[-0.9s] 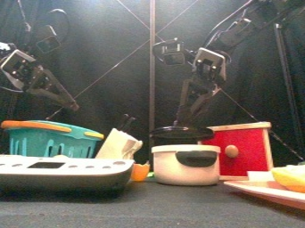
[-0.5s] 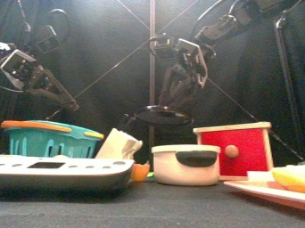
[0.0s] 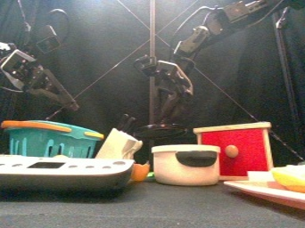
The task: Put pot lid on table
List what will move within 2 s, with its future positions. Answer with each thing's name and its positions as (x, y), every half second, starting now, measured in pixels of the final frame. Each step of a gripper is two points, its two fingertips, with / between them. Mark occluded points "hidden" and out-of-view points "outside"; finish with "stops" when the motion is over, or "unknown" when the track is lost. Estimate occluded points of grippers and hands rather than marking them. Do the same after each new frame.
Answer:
black-rimmed pot lid: (161, 131) (162, 145) (162, 162) (162, 174) (162, 175)
right gripper: (164, 124)/(159, 123) (163, 139)/(157, 138) (163, 156)/(158, 155) (164, 167)/(156, 165) (163, 168)/(152, 165)

